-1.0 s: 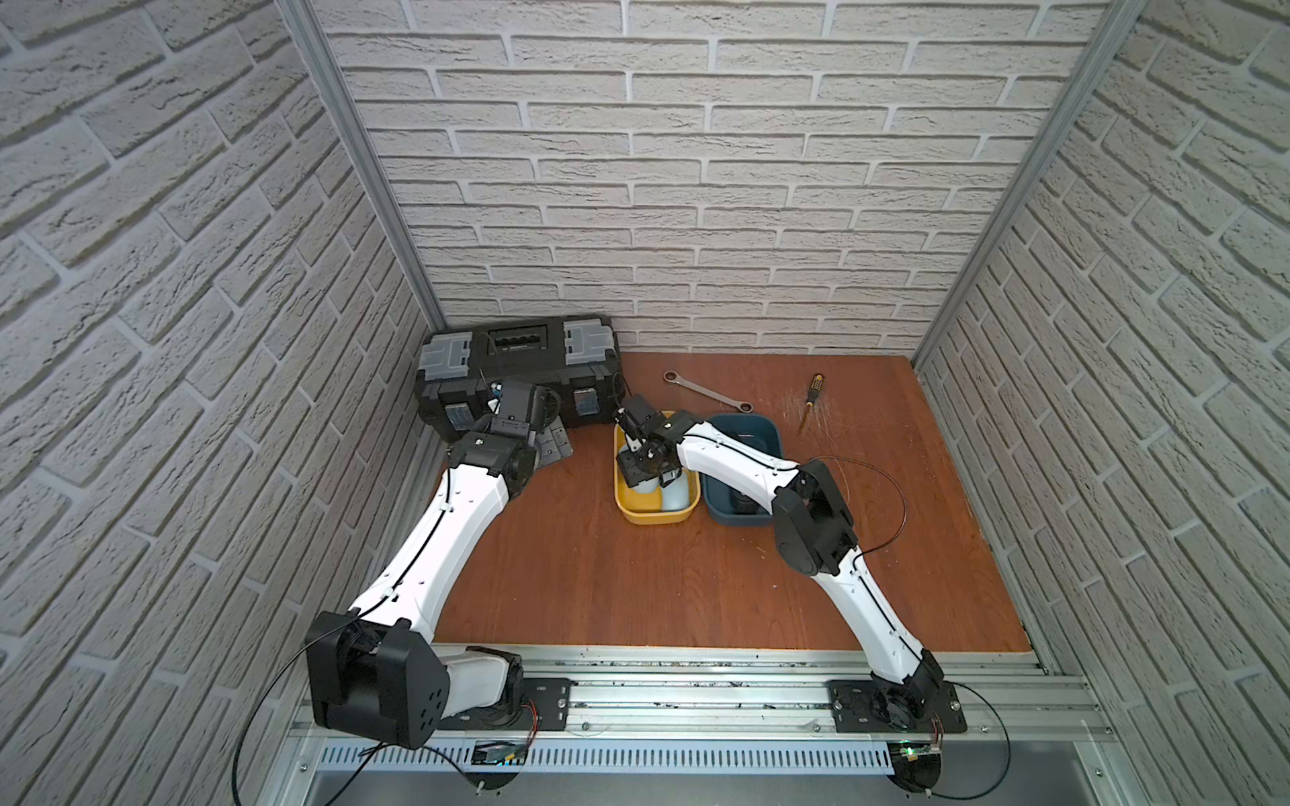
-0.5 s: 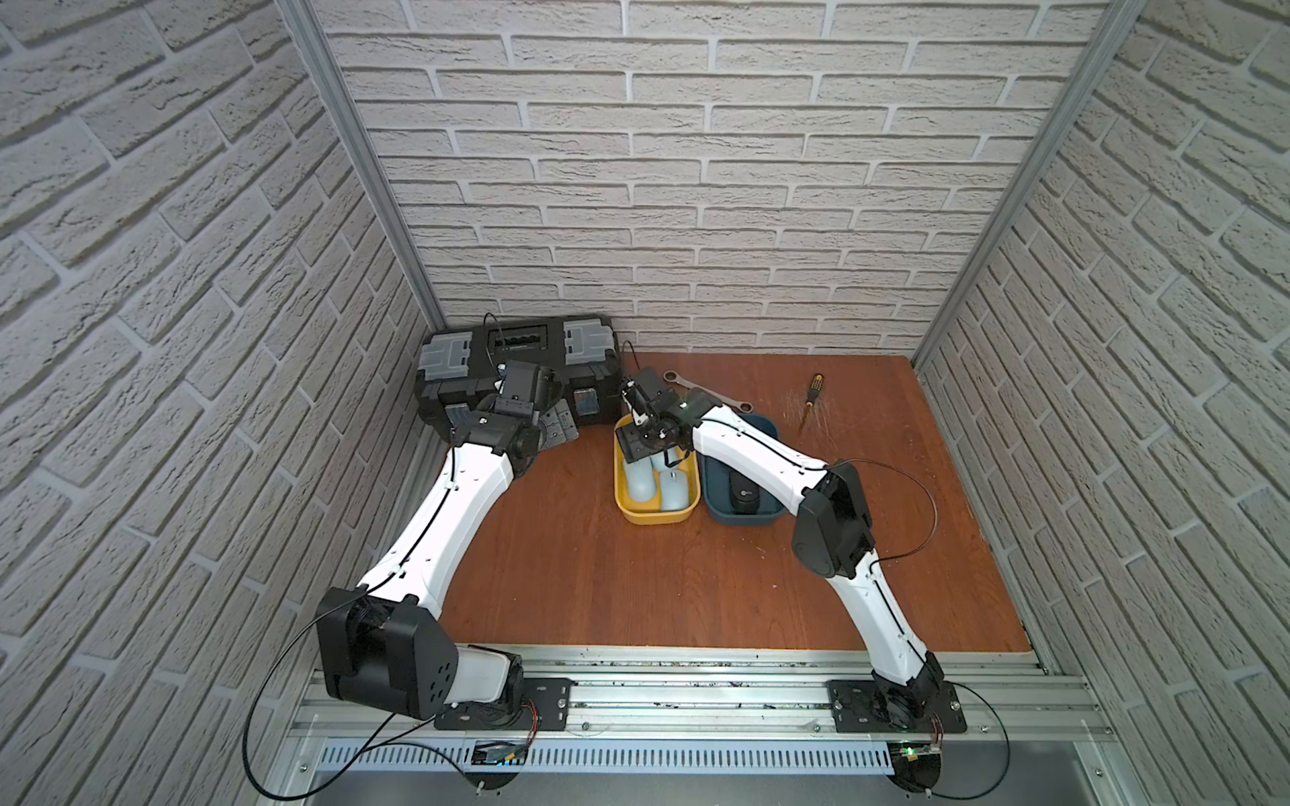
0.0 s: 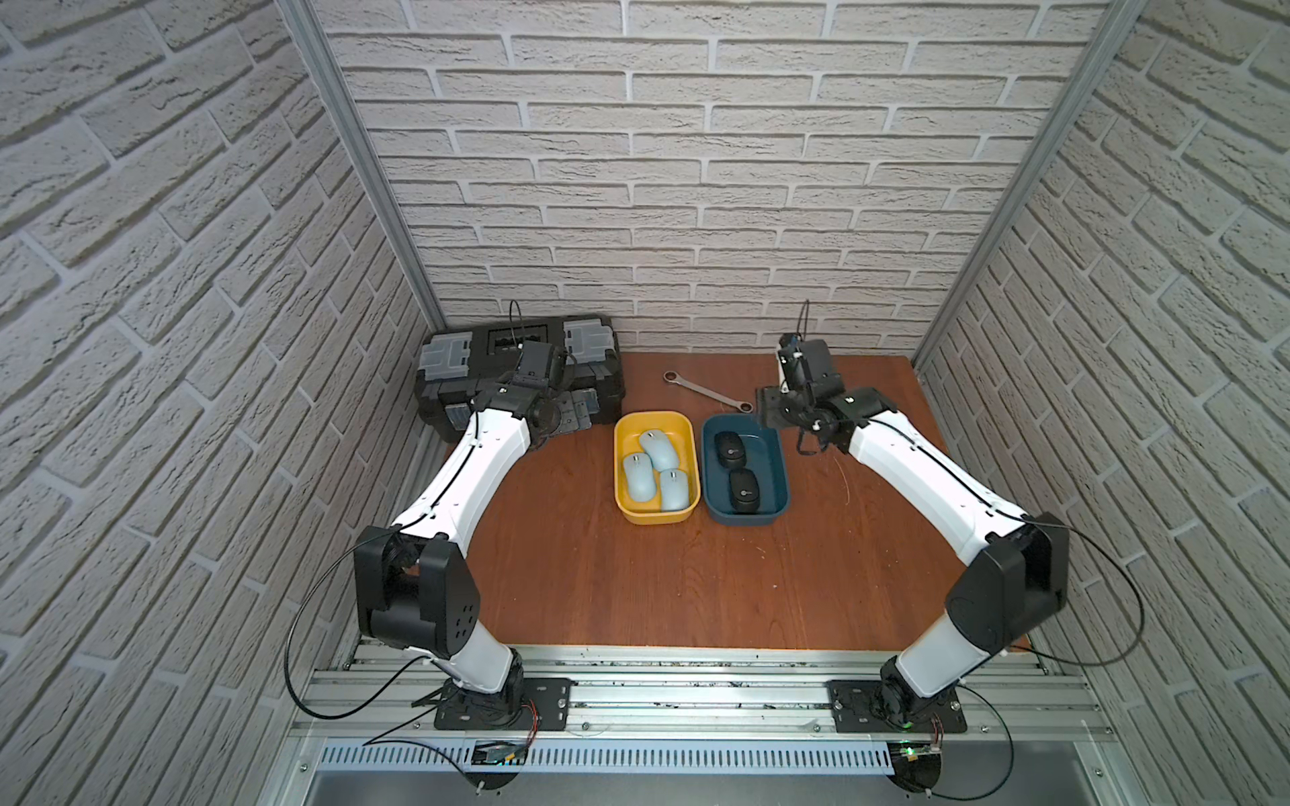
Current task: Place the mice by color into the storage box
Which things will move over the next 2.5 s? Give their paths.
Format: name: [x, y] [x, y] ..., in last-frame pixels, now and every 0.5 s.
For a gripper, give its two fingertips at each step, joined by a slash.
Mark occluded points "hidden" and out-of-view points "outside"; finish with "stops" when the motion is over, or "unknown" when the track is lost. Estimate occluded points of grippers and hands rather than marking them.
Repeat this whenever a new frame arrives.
robot's left gripper: [530, 430]/[576, 413] [540, 457]/[585, 449] [507, 458]/[552, 446] [502, 468]/[548, 460] stops
robot's right gripper: [759, 402]/[795, 399] [830, 446]/[865, 449] [852, 450]/[890, 456] [840, 458]/[875, 461] [824, 467]/[871, 468] [820, 465]/[867, 464]

